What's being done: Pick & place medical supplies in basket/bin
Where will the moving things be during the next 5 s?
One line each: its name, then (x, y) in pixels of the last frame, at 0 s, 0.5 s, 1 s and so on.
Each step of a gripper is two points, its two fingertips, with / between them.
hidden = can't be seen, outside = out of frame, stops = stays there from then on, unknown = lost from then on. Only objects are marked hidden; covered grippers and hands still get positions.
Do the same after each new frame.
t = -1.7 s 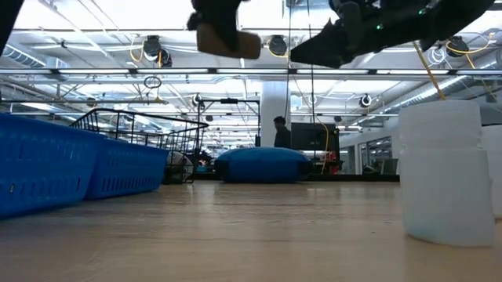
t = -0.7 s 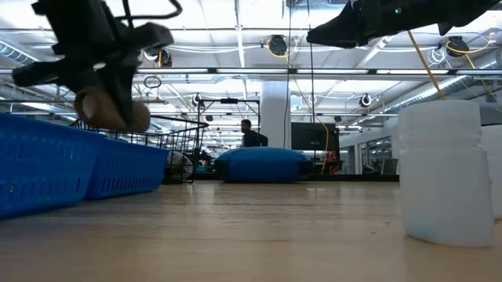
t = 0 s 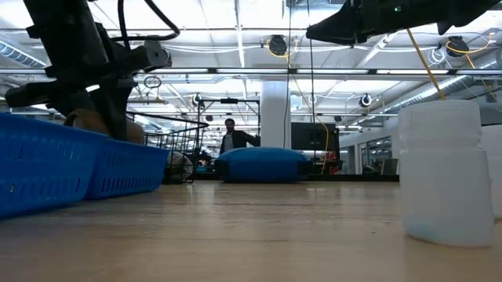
robot's left gripper: (111, 150)/(121, 147) (109, 152)/(135, 146) (106, 135)/(131, 127) (138, 87)/(154, 75) (175, 25)/(176, 7) (161, 28)/(160, 8) stops
robot's right gripper: (308, 32)/(309, 35) (308, 32)/(309, 35) (308, 32)/(309, 35) (316, 24)/(315, 28) (404, 17)/(388, 29) outside outside outside outside/(485, 195) outside/(479, 196) outside/(465, 192)

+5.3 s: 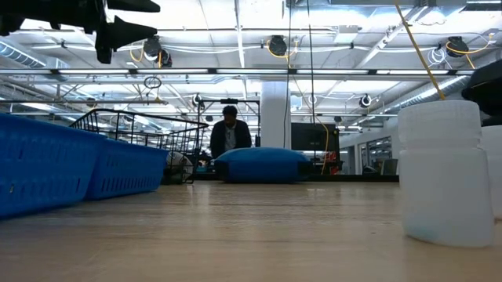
translucent bottle with pink pills: hidden (368, 138) (312, 132) (311, 133) (311, 133) (311, 134) (288, 113) (233, 62) (117, 35) (21, 64) (5, 108)
robot's left gripper: (160, 29)/(161, 7) (174, 34)/(179, 15) (249, 73)/(256, 65) (306, 106)/(314, 104) (312, 109)/(320, 103) (311, 118)/(320, 116) (311, 123)/(316, 120) (267, 55)/(271, 49) (136, 19)/(138, 4) (18, 66)/(16, 50) outside
robot's right gripper: (471, 185)/(446, 184) (364, 156)/(355, 156) (312, 145)/(307, 144) (311, 146)/(307, 145) (312, 147)/(307, 146) (312, 147)/(307, 146) (312, 146)/(307, 145) (323, 124)/(318, 130) (328, 88)/(322, 98) (316, 65)/(312, 79) (318, 39)/(312, 57)

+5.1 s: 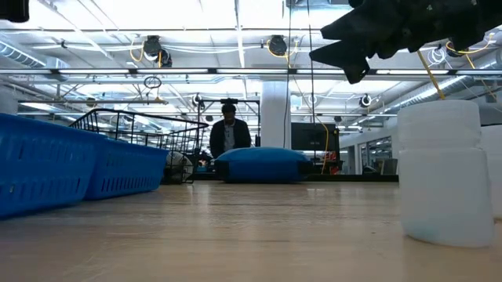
white pill bottle: (492, 172) (492, 172) (492, 172) (492, 172) (492, 172) (492, 172) (492, 172) (492, 172) (492, 172) (465, 161) (397, 134)
blue plastic basket: (46, 164) (44, 160) (43, 156) (41, 152) (42, 165) stops
robot's left gripper: outside outside outside outside (57, 84)/(55, 64) (95, 22)/outside (123, 45)/(125, 27) (131, 54)/(134, 39) (134, 56)/(138, 41) (135, 54)/(139, 38) (174, 25)/(177, 1)
robot's right gripper: (320, 36)/(313, 55) (323, 34)/(316, 54) (324, 38)/(316, 56) (325, 39)/(317, 58) outside/(338, 21) (500, 101)/(464, 116) outside outside/(496, 207) outside/(464, 208) outside/(472, 205) (397, 152)/(382, 154)

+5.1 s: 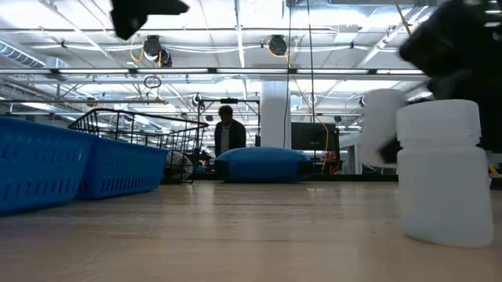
white pill bottle: (384, 128) (301, 108) (287, 104) (290, 104) (291, 107) (278, 93) (197, 55) (79, 59) (47, 113) (50, 137) (59, 159)
robot's left gripper: (189, 11)/outside (256, 35)/outside (288, 88)/(300, 72) (294, 105)/(307, 92) (300, 96)/(307, 88) (295, 87)/(300, 78) (220, 41)/(221, 31) (96, 51)/(93, 38) (65, 99)/(60, 88) (70, 120)/(64, 108) (85, 140)/(82, 130)
robot's right gripper: (376, 154)/(364, 156) (278, 119)/(275, 122) (285, 126)/(280, 127) (285, 126)/(281, 128) (286, 128)/(282, 130) (288, 130)/(283, 132) stops

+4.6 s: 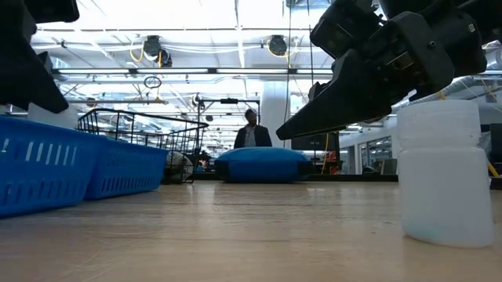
white pill bottle: (52, 141) (61, 164) stops
translucent bottle with blue pills: (445, 174) (445, 174) (445, 174) (445, 174) (445, 174) (445, 174) (443, 174) (435, 174) (427, 173) (418, 172) (405, 171)
robot's left gripper: (72, 121)/(67, 111) (87, 142)/(85, 131) (91, 140)/(88, 126) (118, 34)/(111, 6) (129, 16)/outside (130, 18)/outside (131, 19)/outside (137, 24)/(137, 1) (142, 31)/(143, 9) (144, 32)/(145, 10) (149, 37)/(151, 16)
robot's right gripper: (291, 128)/(284, 133) (291, 128)/(284, 133) (291, 128)/(284, 133) (399, 137)/(382, 143) outside/(493, 127) outside/(479, 214) (500, 222)/(410, 207) (466, 223)/(396, 209) (449, 212)/(382, 204) (432, 203)/(378, 198) (427, 204)/(367, 197)

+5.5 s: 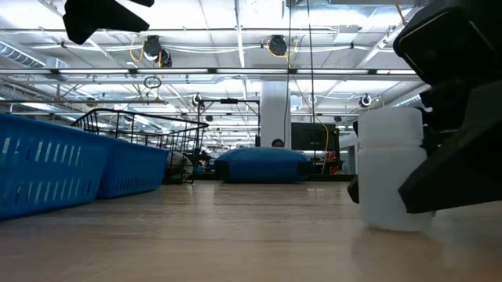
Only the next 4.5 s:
translucent bottle with blue pills: (393, 169) (338, 169) (282, 169) (273, 170) stops
robot's left gripper: (152, 29)/(155, 5) (190, 21)/outside (240, 109)/(240, 100) (266, 137)/(275, 131) (275, 144)/(283, 136) (277, 147)/(287, 143) (282, 160)/(288, 158) (282, 158)/(289, 153) (274, 150)/(280, 144) (274, 150)/(281, 144)
robot's right gripper: (389, 193)/(357, 190) (301, 181)/(290, 178) (268, 186)/(266, 182) (271, 188)/(267, 184) stops

